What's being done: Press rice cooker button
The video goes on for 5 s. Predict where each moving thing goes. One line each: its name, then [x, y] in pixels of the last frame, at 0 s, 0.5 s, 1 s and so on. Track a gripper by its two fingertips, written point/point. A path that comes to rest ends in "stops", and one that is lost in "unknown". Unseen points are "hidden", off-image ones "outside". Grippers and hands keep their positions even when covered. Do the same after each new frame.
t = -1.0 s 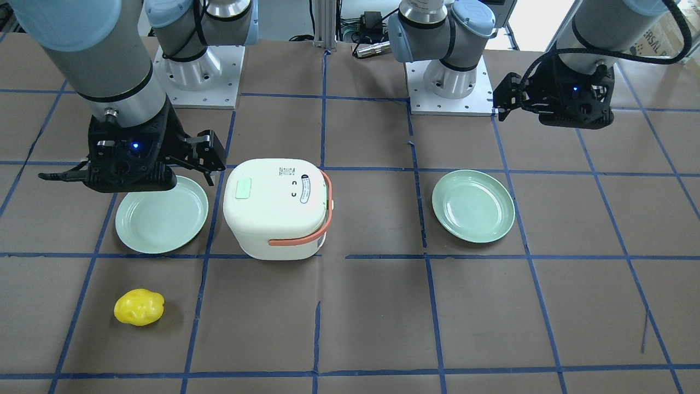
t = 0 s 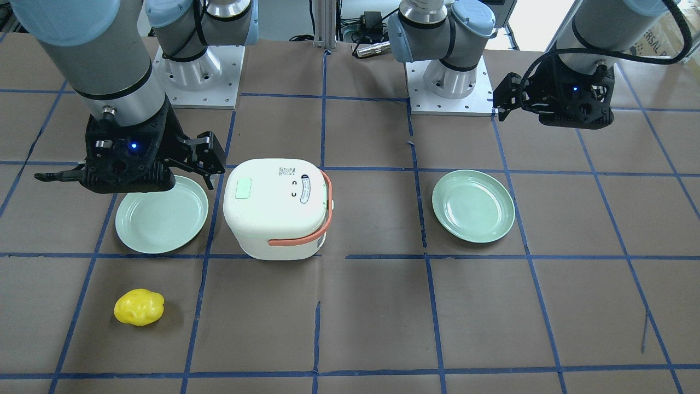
left gripper: [209, 186]/[212, 175] [216, 187]/[219, 178] [227, 188]/[229, 181] [237, 189]/[239, 184] [241, 197]/[243, 193] [243, 201]/[245, 196] [242, 198]/[244, 194] [242, 195]/[244, 190] [243, 192]/[245, 187] [242, 193]/[244, 189] [233, 187]/[236, 183]

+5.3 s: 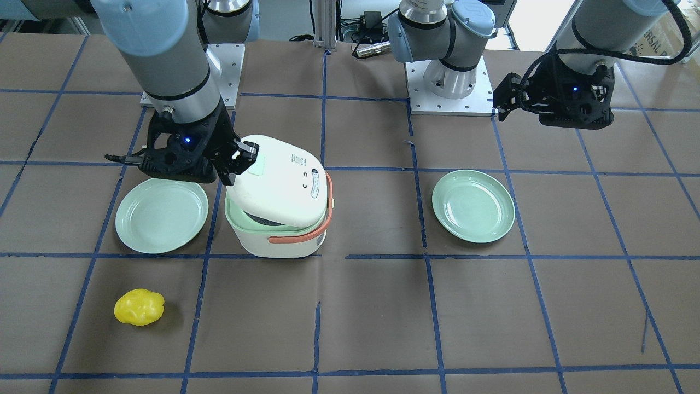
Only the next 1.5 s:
white rice cooker lid: [280, 181] [293, 175] [305, 169] [316, 164]
left gripper: [229, 184]/[232, 180] [221, 184]/[224, 176] [213, 184]/[217, 173] [206, 184]/[210, 171]

